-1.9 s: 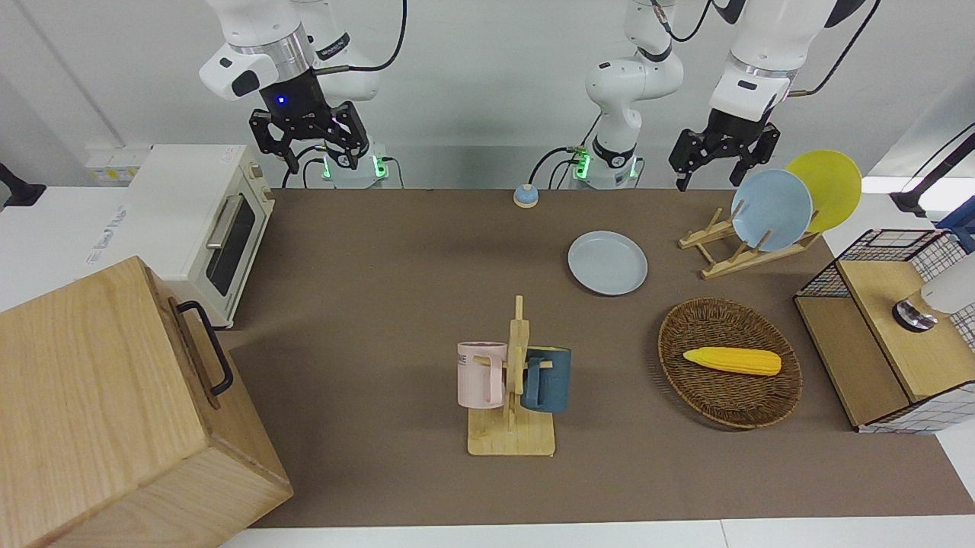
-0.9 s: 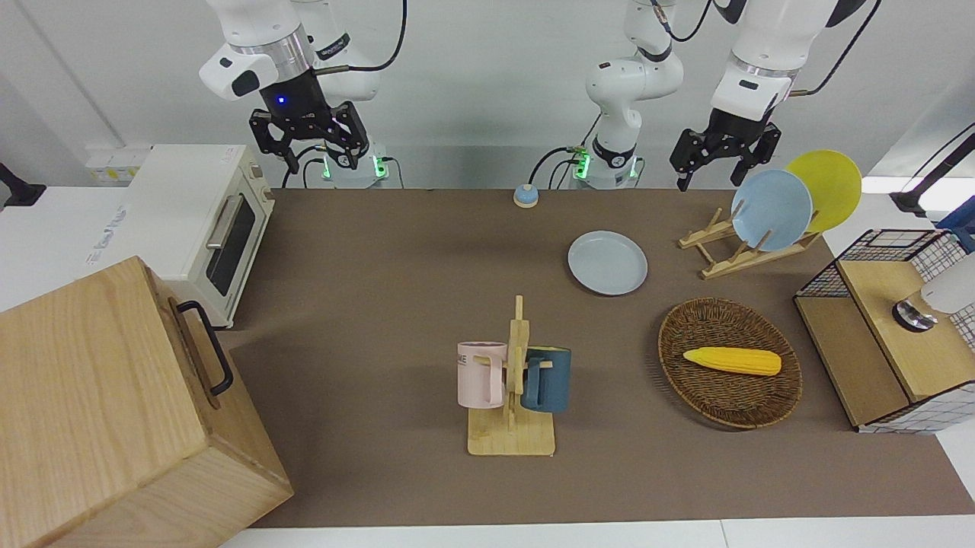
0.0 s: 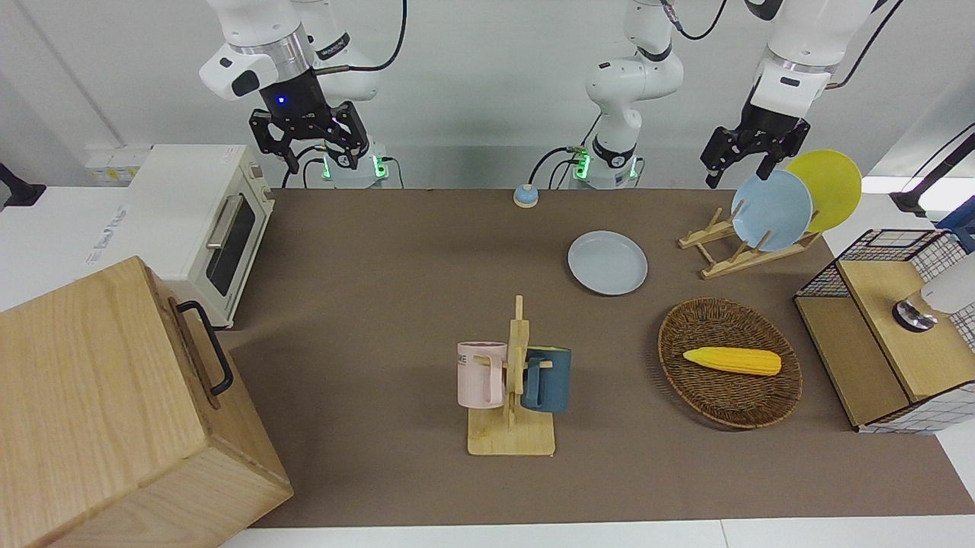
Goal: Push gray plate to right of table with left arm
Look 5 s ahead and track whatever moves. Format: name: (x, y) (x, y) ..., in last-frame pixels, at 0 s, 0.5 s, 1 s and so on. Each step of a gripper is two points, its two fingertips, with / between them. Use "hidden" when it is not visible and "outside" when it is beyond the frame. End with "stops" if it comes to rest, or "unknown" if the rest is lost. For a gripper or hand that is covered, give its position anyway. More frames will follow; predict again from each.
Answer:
gray plate: (608, 263) (608, 263) (608, 263) (608, 263) (608, 263) (608, 263) (607, 263) (607, 263) (606, 263) (602, 263) (587, 264)
right gripper: (711, 187)/(762, 178) (707, 185)/(756, 177) (693, 218)/(736, 212) (683, 228)/(723, 221) (655, 250)/(689, 244) (653, 252)/(682, 246) (646, 253)/(666, 251) (639, 255)/(651, 255) (635, 256)/(641, 257) (630, 256)/(637, 258) (617, 257)/(623, 259)

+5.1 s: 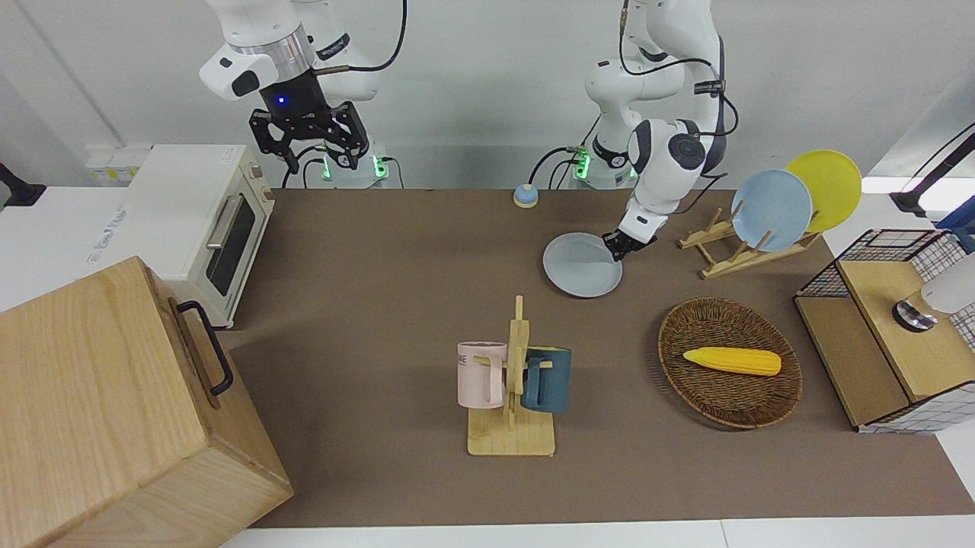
gray plate: (582, 265) (558, 267) (533, 269) (509, 271) (495, 271) (480, 271) (461, 271) (443, 271) (432, 270) stops
right gripper: (612, 257)/(619, 259) (589, 257)/(595, 259) (565, 257)/(571, 260) (541, 257)/(547, 260) (527, 257)/(533, 260) (512, 257)/(518, 260) (493, 257)/(499, 260) (474, 257)/(480, 260) (462, 260)/(474, 259) (470, 261)/(493, 257) (493, 260)/(524, 254)

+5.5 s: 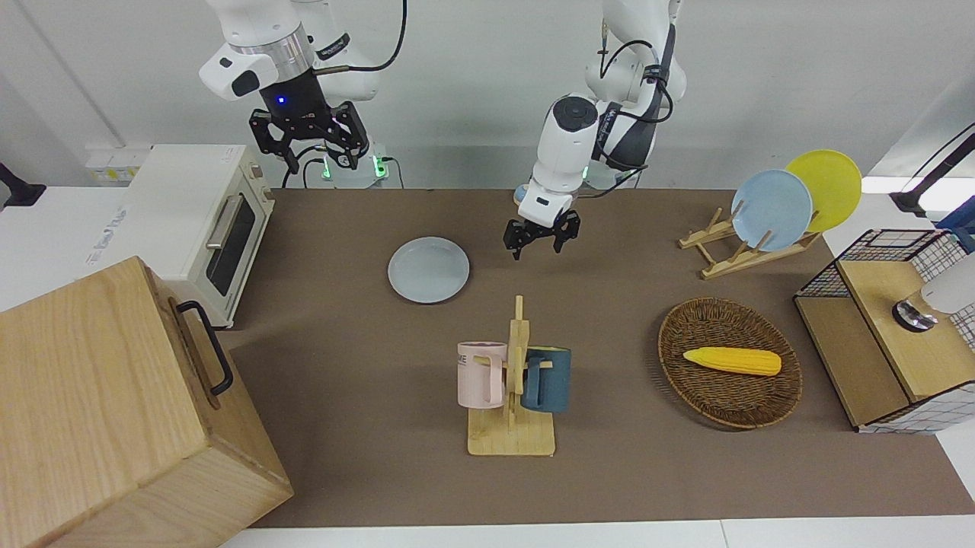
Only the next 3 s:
right gripper: (516, 259)/(558, 251) (571, 259)/(613, 253) (619, 258)/(662, 250) (663, 231)/(707, 222) (705, 194)/(752, 184) (721, 175)/(769, 164) (720, 166)/(769, 157)

